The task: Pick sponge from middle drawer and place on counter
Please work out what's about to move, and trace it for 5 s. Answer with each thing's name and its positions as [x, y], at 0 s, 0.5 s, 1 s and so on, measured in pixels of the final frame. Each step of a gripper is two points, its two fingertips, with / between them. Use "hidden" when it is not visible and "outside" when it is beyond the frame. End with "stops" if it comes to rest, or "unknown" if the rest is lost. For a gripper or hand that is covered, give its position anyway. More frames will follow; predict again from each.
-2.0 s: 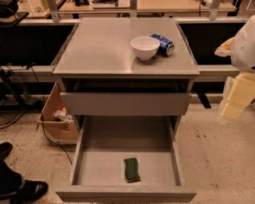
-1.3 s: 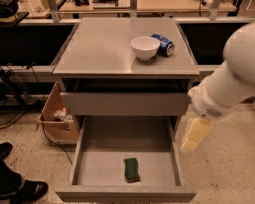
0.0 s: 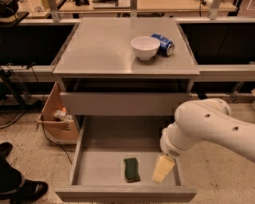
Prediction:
robot gripper with yellow fingers: [156, 182]/[163, 136] [146, 188]/[156, 147] [136, 194]/[151, 155] [131, 190]/[147, 155] [130, 188]/[145, 155] [122, 177]/[140, 150] [118, 171]/[137, 149] [118, 171]/[139, 154] [118, 171]/[140, 158] [118, 171]/[140, 162] [121, 169]/[138, 162]

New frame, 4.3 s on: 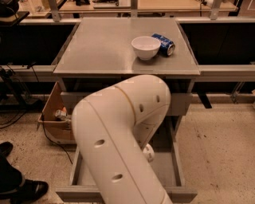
green and yellow sponge: hidden hidden hidden hidden hidden [122, 152] [122, 147] [123, 145] [126, 137] [131, 131] [133, 127]
robot gripper with yellow fingers: [118, 171]/[141, 161] [120, 170]/[138, 162] [122, 169]/[136, 163] [122, 165]/[133, 160] [115, 152]/[126, 148] [109, 141]/[120, 138] [109, 137]/[119, 134] [109, 134]/[120, 130] [112, 125]/[122, 120] [117, 118]/[126, 113] [118, 114]/[127, 108]

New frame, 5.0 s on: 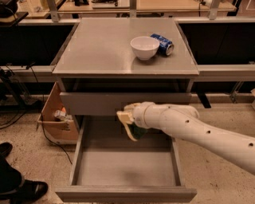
green and yellow sponge: [133, 127] [131, 106] [130, 84] [124, 64] [109, 52] [99, 54] [96, 57] [95, 59] stops
robot gripper with yellow fingers: [118, 114]/[127, 108] [115, 93]/[125, 87] [113, 70]/[124, 64] [107, 50]/[118, 44] [91, 39]/[101, 32] [80, 44]/[90, 37] [76, 48]/[87, 40] [73, 53]/[87, 40] [76, 60]/[98, 36] [87, 63]/[115, 33] [112, 57]/[142, 25]

